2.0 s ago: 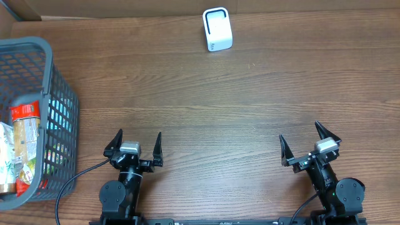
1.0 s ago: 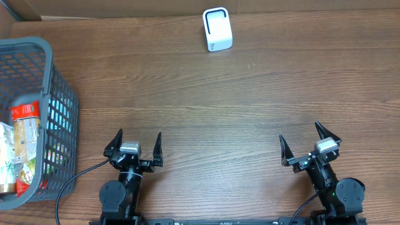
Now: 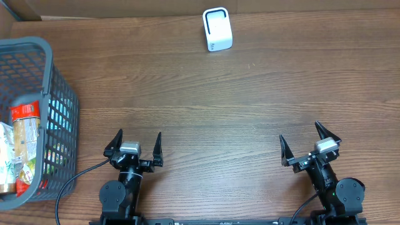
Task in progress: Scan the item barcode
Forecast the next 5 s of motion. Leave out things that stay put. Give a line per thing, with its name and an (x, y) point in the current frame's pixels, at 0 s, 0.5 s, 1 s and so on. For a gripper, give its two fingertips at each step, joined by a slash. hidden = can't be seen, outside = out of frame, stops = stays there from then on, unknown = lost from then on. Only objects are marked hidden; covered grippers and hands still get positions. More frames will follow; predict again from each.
robot's left gripper: (122, 131)/(156, 134) (122, 131)/(156, 134) (122, 131)/(155, 134) (115, 129)/(151, 131) (107, 100)/(147, 103) (113, 75)/(153, 77) (30, 101)/(61, 74) outside (21, 182)/(21, 152) (40, 179)/(41, 149) (49, 180)/(50, 153)
robot's right gripper: (281, 135)/(314, 123) (281, 135)/(314, 123) (282, 135)/(315, 123) (284, 131)/(317, 118) (289, 108)/(324, 95) (279, 96)/(310, 88) (274, 103)/(304, 97) (275, 107)/(305, 101) stops

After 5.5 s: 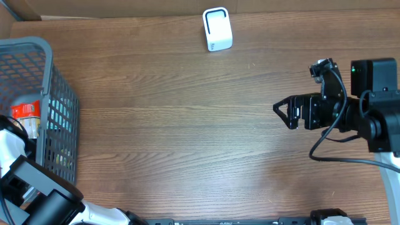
green snack packet: (41, 162) hidden (74, 76) (182, 81) (231, 106) (237, 111) (243, 116) stops
robot's left gripper: (50, 166)/(51, 165) (8, 122)/(8, 122) (72, 70)/(72, 69) (195, 78)/(195, 78) (238, 116)/(240, 116) (214, 89)/(244, 86) (68, 46)/(99, 21) outside (26, 138)/(40, 109) (42, 135)/(56, 109) (55, 122)/(62, 109)
robot's right gripper: (275, 108)/(304, 103) (273, 105)/(302, 100) (272, 102)/(301, 98) (272, 102)/(301, 98) (273, 102)/(302, 98) (273, 104)/(303, 99) (274, 105)/(303, 100) (276, 108)/(306, 105) (276, 108)/(306, 105) (276, 114)/(307, 111) (276, 115)/(306, 113)

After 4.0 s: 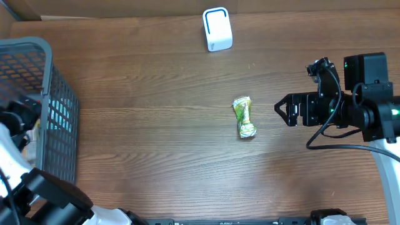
teal packet: (56, 116) (57, 116) (58, 115) (59, 114) (99, 94) (145, 84) (208, 111) (221, 117) stops
robot's left gripper: (26, 138)/(40, 109) (42, 135)/(56, 109) (55, 122)/(62, 109) (58, 118)/(58, 118) (3, 83)/(3, 83) (142, 81)/(142, 81) (208, 113)/(219, 108) (187, 100)/(210, 92) (37, 114)/(66, 82) outside/(15, 115) (13, 153)/(34, 128)
robot's right gripper: (276, 108)/(306, 105) (276, 114)/(307, 111) (276, 115)/(306, 113) (276, 115)/(306, 114) (276, 113)/(306, 112) (276, 110)/(306, 109) stops

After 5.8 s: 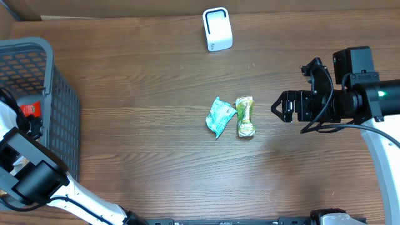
long pasta packet with red ends: (28, 149) (23, 146) (16, 121) (7, 85) (51, 64) (140, 76) (180, 106) (188, 112) stops
robot's left gripper: (18, 152)/(42, 137) (32, 141)/(33, 140) (23, 115)/(23, 115) outside (26, 41)/(26, 41) (153, 76)/(154, 76) (195, 102)/(198, 102) (177, 74)/(187, 72) (3, 88)/(46, 58) outside/(20, 119) outside/(15, 124)

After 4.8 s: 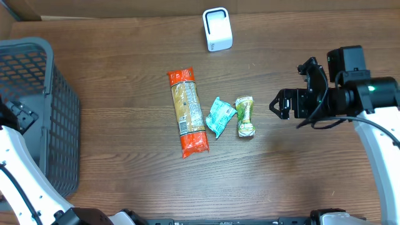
white tube with gold cap: hidden hidden hidden hidden (11, 150) (28, 122) (19, 72) (82, 65) (151, 96) (162, 117) (157, 119)
robot's left gripper: outside/(19, 120) outside/(15, 134) (0, 164)/(29, 148) outside/(24, 154) (19, 161)/(20, 161) (32, 128)/(32, 127) outside (100, 70)/(100, 70) (159, 105)/(159, 105) (156, 125)/(174, 117) (143, 99)/(172, 88)

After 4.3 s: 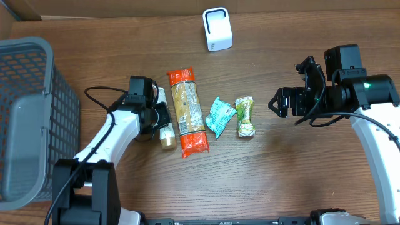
green snack packet: (245, 116) (245, 116) (245, 116) (245, 117) (247, 118) (258, 116) (273, 112) (276, 111) (266, 115) stops
white tube with gold cap: (163, 116) (159, 118) (155, 121) (152, 122) stops
robot's left gripper: (163, 121)/(164, 120) (153, 122)/(174, 112) (131, 91)/(164, 82) (131, 92)/(164, 83) (136, 92)/(167, 83) (150, 90)/(180, 81) stops
robot's right gripper: (270, 106)/(298, 107) (270, 106)/(297, 107) (263, 105)/(288, 104) (247, 114)/(271, 113) (244, 119)/(262, 119) (254, 127)/(255, 127) (287, 113)/(287, 113) (264, 119)/(276, 118) (239, 129)/(258, 127) (246, 106)/(270, 107) (241, 133)/(262, 133)

